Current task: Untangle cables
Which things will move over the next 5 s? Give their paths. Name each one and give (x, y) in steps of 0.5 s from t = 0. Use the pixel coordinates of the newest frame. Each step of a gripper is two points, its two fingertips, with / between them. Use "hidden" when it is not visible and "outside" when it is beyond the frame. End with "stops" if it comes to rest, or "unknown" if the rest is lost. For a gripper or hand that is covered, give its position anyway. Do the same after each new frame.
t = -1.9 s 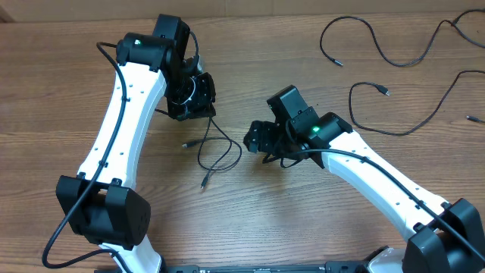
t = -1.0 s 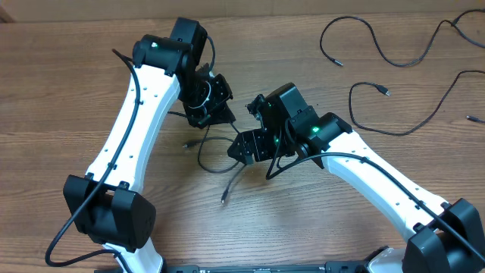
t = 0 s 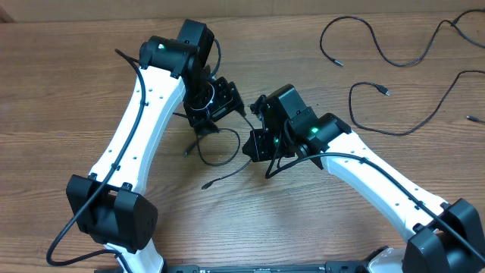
black looped USB cable: (225, 147) (231, 142) (237, 138) (239, 138) (239, 138) (239, 138) (239, 138) (246, 141) (258, 144) stops
robot's left gripper: (218, 130)/(245, 113) (203, 132)/(239, 112) (182, 130)/(219, 121) (187, 131)/(217, 126) (195, 132)/(226, 132) (199, 135)/(225, 138) (197, 137)/(217, 140) (203, 140)/(209, 141) (204, 143)/(205, 143) (197, 144)/(210, 146) (204, 139)/(217, 141)
robot's right gripper: (247, 150)/(247, 150) (273, 150)/(273, 150) (282, 148)/(284, 148) (287, 148)/(290, 149) stops

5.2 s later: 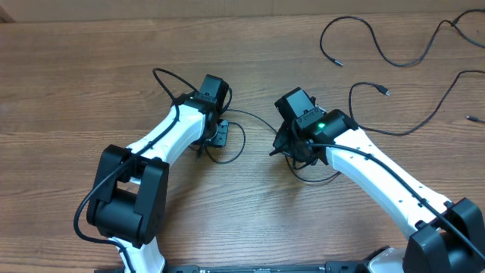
black looped USB cable: (259, 144) (259, 144) (259, 145) (259, 146) (259, 142) (260, 138) (264, 125) (271, 107) (239, 104) (224, 108) (221, 117)
robot's left gripper: (205, 138)/(217, 140) (201, 145)/(211, 146) (203, 146)/(208, 147) (204, 147)/(206, 147) (205, 143)/(205, 143) (206, 133)/(206, 133) (215, 111)/(215, 111) (228, 85)/(228, 85) (195, 88)/(196, 88) (163, 87)/(164, 87) (195, 112)/(195, 112)

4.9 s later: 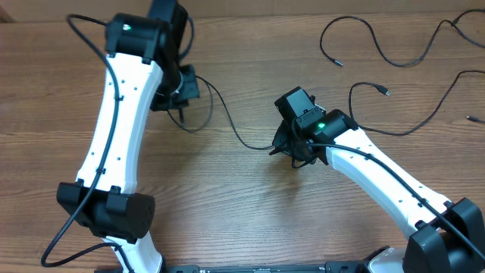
black looped USB cable: (217, 112) (231, 137) (219, 155) (213, 161) (212, 159) (212, 159) (212, 159) (212, 159) (213, 159) (217, 160) (235, 160)
robot's left gripper: (184, 107)/(185, 107) (217, 136)/(218, 136) (212, 156)/(217, 156) (215, 157)/(227, 158) (186, 136)/(208, 131) (161, 140)/(190, 132) (151, 141)/(180, 133) (153, 144)/(183, 136) (153, 144)/(183, 136) (154, 145)/(184, 136) (182, 139)/(210, 135)
robot's right gripper: (283, 145)/(289, 147) (287, 146)/(292, 149) (299, 140)/(305, 144) (295, 141)/(303, 145) (283, 143)/(298, 150) (234, 160)/(254, 162) (231, 178)/(247, 179) (230, 183)/(245, 183) (236, 185)/(246, 185) (249, 188)/(249, 188) (290, 182)/(290, 182)

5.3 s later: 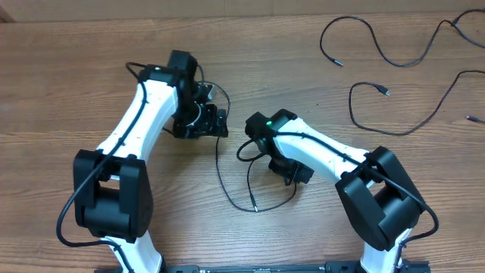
black looped USB cable: (246, 160) (246, 160) (244, 160) (235, 160) (229, 173) (230, 175) (230, 175) (229, 177) (231, 177) (234, 177) (262, 171)
robot's left gripper: (200, 137)/(227, 135) (204, 150)/(230, 146) (201, 158)/(216, 155) (207, 159)/(207, 159) (205, 177)/(205, 177) (194, 187)/(216, 166) (192, 189)/(217, 166) (184, 186)/(208, 162) stops
robot's right gripper: (301, 177)/(303, 178) (296, 170)/(308, 174) (273, 164)/(307, 175) (272, 164)/(306, 174) (264, 160)/(298, 172) (247, 162)/(280, 173) (247, 159)/(278, 170) (251, 155)/(270, 164) (256, 159)/(266, 164) (266, 157)/(276, 162) (287, 156)/(287, 156)

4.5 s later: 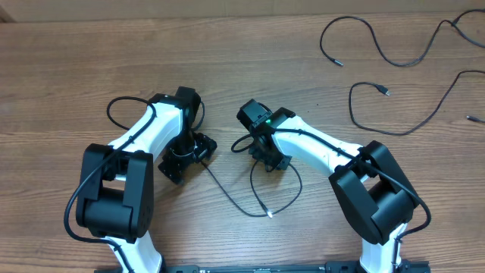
black looped USB cable: (234, 177) (262, 171) (265, 169) (263, 169) (263, 169) (263, 169) (263, 169) (263, 169) (263, 169) (264, 177) (270, 180)
robot's left gripper: (182, 185)/(207, 161) (182, 184)/(207, 161) (184, 182)/(206, 161) (186, 179)/(205, 161) (183, 181)/(208, 159) (196, 168)/(226, 152) (160, 149)/(195, 131) stops
robot's right gripper: (266, 157)/(276, 162) (287, 156)/(287, 156) (294, 150)/(294, 150) (285, 136)/(285, 136) (275, 142)/(305, 149) (270, 148)/(305, 153) (274, 151)/(310, 156) (278, 170)/(303, 171) (287, 174)/(302, 174) (288, 175)/(289, 175) (293, 158)/(293, 158)

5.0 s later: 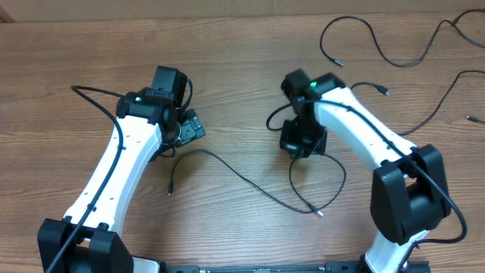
robot's right gripper: (293, 158)/(293, 158) (294, 152)/(317, 156) (288, 192)/(314, 193) (299, 201)/(313, 201) (301, 199)/(301, 199) (291, 189)/(291, 189) (267, 157)/(267, 157) (287, 169)/(306, 170) (297, 201)/(315, 201) (296, 204)/(306, 205) (297, 205)/(297, 205)

